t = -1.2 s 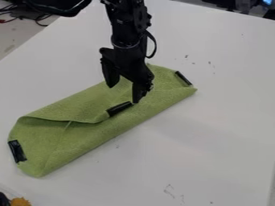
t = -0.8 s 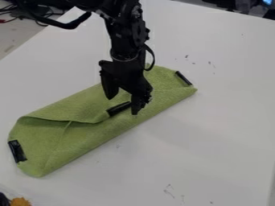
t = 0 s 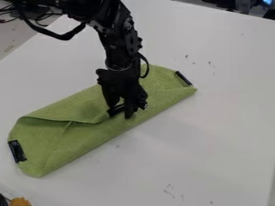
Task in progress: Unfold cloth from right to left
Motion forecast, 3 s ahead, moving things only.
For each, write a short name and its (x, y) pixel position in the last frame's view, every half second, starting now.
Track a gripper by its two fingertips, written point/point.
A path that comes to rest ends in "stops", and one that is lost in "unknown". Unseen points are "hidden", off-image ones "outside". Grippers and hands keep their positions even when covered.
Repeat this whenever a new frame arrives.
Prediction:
green cloth with black tape: (95, 117) (95, 118) (95, 117) (95, 113) (95, 108) (94, 104) (93, 102)
black robot gripper: (113, 107)/(128, 118) (117, 113)/(123, 116) (116, 98)/(121, 101) (107, 80)/(111, 83) (94, 73)/(98, 76) (84, 67)/(91, 71) (79, 64)/(90, 69)

